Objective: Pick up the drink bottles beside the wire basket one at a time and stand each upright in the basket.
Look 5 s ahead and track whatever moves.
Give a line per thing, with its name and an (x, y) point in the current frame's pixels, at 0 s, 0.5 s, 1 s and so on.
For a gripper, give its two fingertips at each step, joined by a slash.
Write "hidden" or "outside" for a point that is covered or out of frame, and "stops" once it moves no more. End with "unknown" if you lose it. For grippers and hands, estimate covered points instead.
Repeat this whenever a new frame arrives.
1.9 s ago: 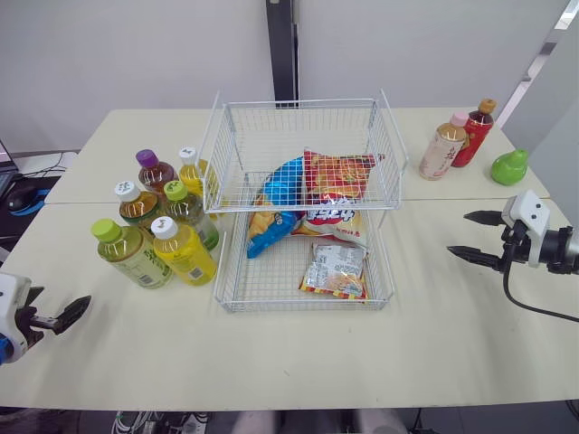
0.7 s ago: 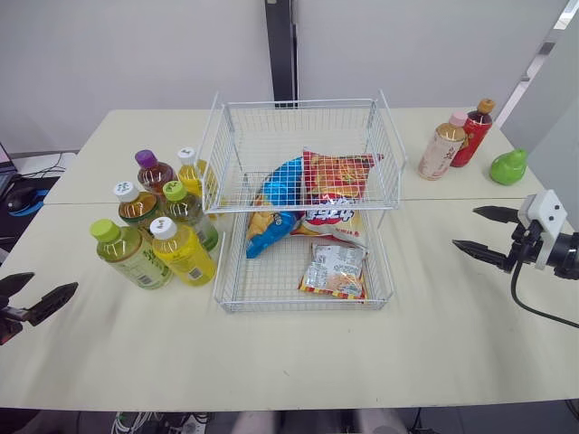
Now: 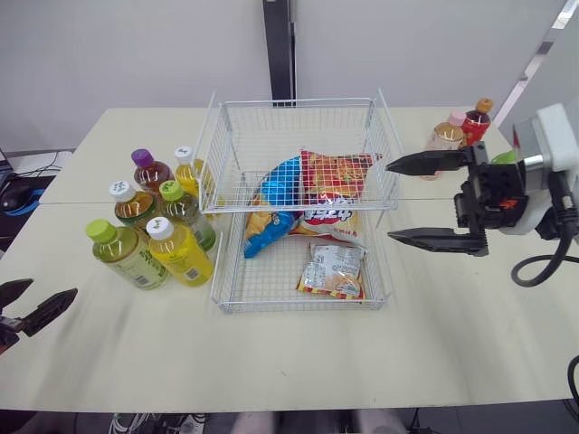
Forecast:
pale green tea bottle with green cap: (132, 256) (132, 256) (132, 256) (132, 256) (128, 256) (90, 219) (120, 82) (256, 55) (317, 76) (323, 85) (328, 95)
left gripper: (33, 279)/(77, 289) (30, 245)/(75, 253) (61, 215)/(109, 223) (92, 214)/(131, 221) (109, 217)/(128, 222) (72, 165)/(92, 173) outside (294, 0)/(309, 0) (322, 3)/(338, 15) (302, 9)/(322, 30) (283, 14)/(306, 45)
right gripper: (385, 168)/(387, 234) (356, 174)/(364, 239) (358, 176)/(365, 241) (363, 176)/(370, 241) (364, 176)/(371, 241) (371, 154)/(373, 218) (394, 150)/(386, 210) (414, 151)/(396, 207) (421, 150)/(396, 204) (426, 152)/(400, 205) (431, 155)/(403, 207)

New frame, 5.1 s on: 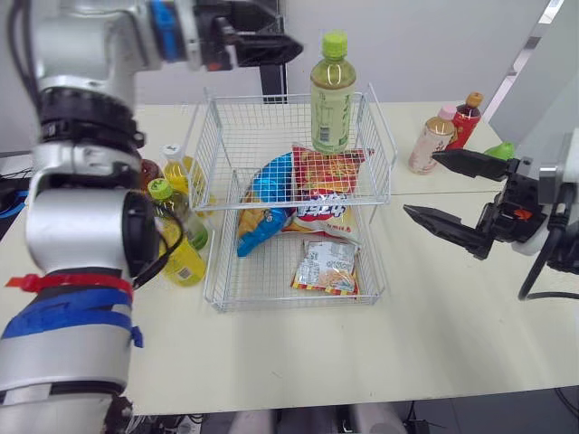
amber tea bottle with dark green label and white cap: hidden (141, 215) (141, 215) (141, 215) (141, 215) (135, 208) (105, 175) (99, 123) (190, 33) (273, 77) (276, 85)
left gripper: (279, 15)/(303, 48) (109, 88)/(148, 116) (32, 188)/(78, 201) (51, 203)/(97, 210) (85, 178)/(129, 181) (104, 165)/(142, 171) (81, 124)/(109, 131) (63, 92)/(83, 99) outside (273, 10)/(288, 20) (217, 6)/(240, 16)
right gripper: (432, 156)/(404, 207) (390, 152)/(375, 209) (354, 173)/(352, 233) (344, 182)/(342, 242) (348, 177)/(342, 233) (350, 175)/(342, 230) (355, 166)/(346, 226) (359, 161)/(347, 224) (358, 169)/(334, 232) (364, 165)/(328, 229) (374, 154)/(342, 213)

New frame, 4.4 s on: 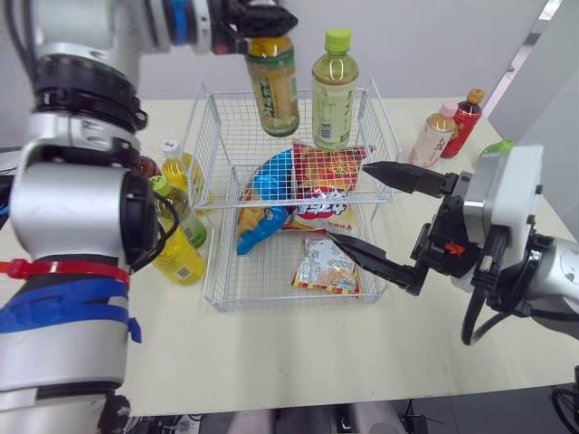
amber tea bottle with dark green label and white cap: (272, 76) (275, 84) (278, 91) (280, 98) stops
iced tea bottle with purple cap: (155, 181) (155, 181) (155, 181) (155, 181) (155, 181) (155, 181) (155, 181) (146, 177) (105, 157) (100, 97) (170, 30)
left gripper: (284, 11)/(298, 21) (228, 7)/(250, 17) (172, 3)/(201, 13) (86, 0)/(129, 25) (24, 137)/(76, 152) (67, 168)/(112, 176) (99, 151)/(141, 159) (118, 133)/(155, 140) (85, 109)/(111, 115) (65, 94)/(84, 99) outside
right gripper: (362, 167)/(326, 232) (372, 156)/(339, 217) (381, 145)/(353, 201) (383, 138)/(360, 191) (347, 164)/(332, 221) (341, 181)/(324, 238) (338, 181)/(319, 238) (338, 180)/(317, 236) (347, 173)/(325, 228) (354, 167)/(330, 222) (354, 160)/(329, 214)

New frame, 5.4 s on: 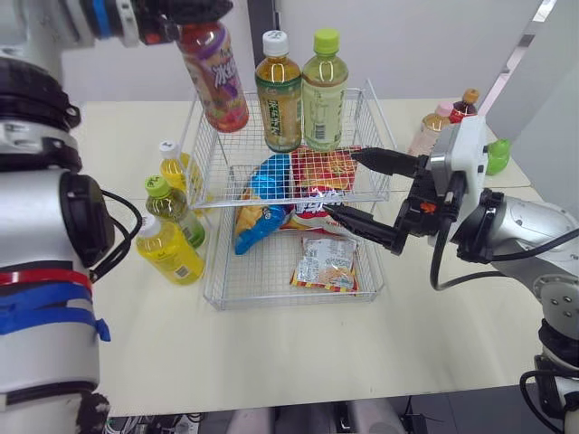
iced tea bottle with purple cap: (214, 71) (229, 89) (235, 96) (235, 96) (235, 96) (235, 96) (235, 96) (235, 96) (235, 96) hidden (235, 96)
yellow drink bottle with white cap: (176, 250) (176, 250) (176, 250) (176, 250) (176, 250) (176, 250) (176, 250) (172, 250) (126, 175) (174, 95) (281, 93)
left gripper: (220, 0)/(233, 5) (236, 26)/(251, 36) (203, 15)/(226, 31) (103, 55)/(141, 81) (76, 115)/(118, 140) (113, 154)/(149, 171) (150, 193)/(181, 202) (158, 204)/(182, 210) (111, 108)/(134, 118) (175, 17)/(195, 22) (299, 24)/(317, 34)
right gripper: (350, 155)/(322, 205) (351, 142)/(319, 192) (354, 139)/(321, 188) (325, 155)/(305, 214) (299, 177)/(289, 245) (290, 198)/(284, 269) (281, 219)/(279, 293) (280, 217)/(277, 291) (336, 175)/(331, 242) (376, 151)/(370, 213) (390, 160)/(379, 218)

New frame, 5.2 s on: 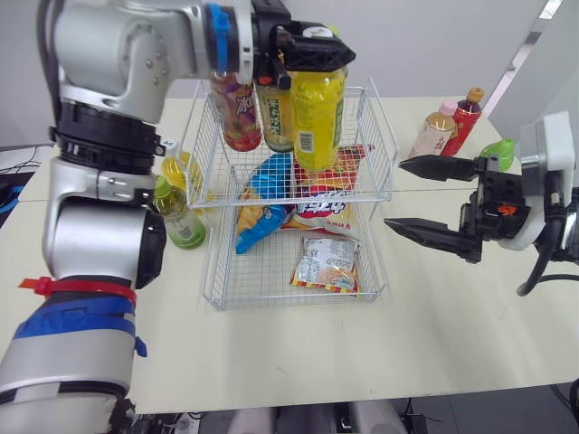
yellow drink bottle with white cap: (318, 106) (319, 112) (320, 119) (320, 124) stops
green tea bottle with white-green label and printed green cap: (184, 214) (184, 214) (184, 214) (184, 214) (184, 214) (184, 214) (184, 214) (182, 215) (176, 219) (161, 197) (157, 108)
left gripper: (339, 40)/(356, 56) (299, 26)/(319, 47) (260, 11)/(282, 39) (190, 20)/(219, 49) (46, 110)/(94, 128) (98, 173)/(144, 181) (129, 176)/(171, 183) (152, 172)/(188, 179) (158, 180)/(180, 184) (145, 153)/(167, 161) outside
right gripper: (398, 165)/(384, 221) (405, 156)/(387, 212) (412, 147)/(390, 203) (404, 145)/(382, 203) (348, 168)/(340, 235) (336, 185)/(332, 249) (335, 196)/(332, 259) (341, 197)/(337, 261) (366, 165)/(355, 230) (385, 154)/(370, 215) (393, 142)/(374, 203)

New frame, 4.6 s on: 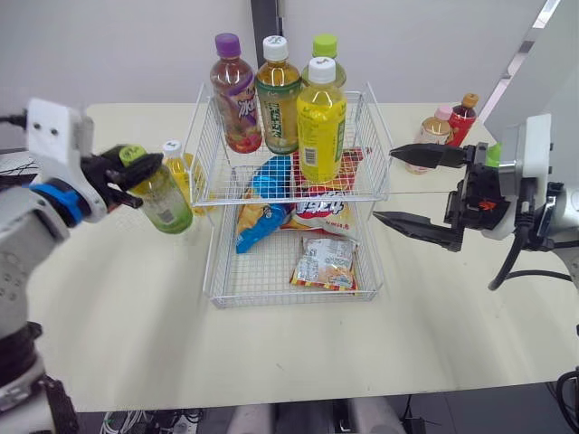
green tea bottle with white-green label and printed green cap: (157, 192) (156, 87) (190, 48) (260, 111) (271, 125) stops
left gripper: (141, 146)/(164, 156) outside outside (265, 44)/(282, 61) (266, 50)/(286, 75) (189, 19)/(223, 45) (80, 49)/(126, 67) (66, 129)/(112, 146) (113, 145)/(156, 157) (136, 145)/(176, 153) (155, 142)/(189, 146)
right gripper: (389, 153)/(373, 213) (394, 139)/(374, 200) (402, 131)/(379, 192) (411, 131)/(387, 191) (415, 129)/(390, 190) (404, 132)/(381, 194) (381, 141)/(364, 205) (366, 158)/(352, 222) (362, 181)/(349, 244) (346, 192)/(331, 259) (331, 194)/(314, 260)

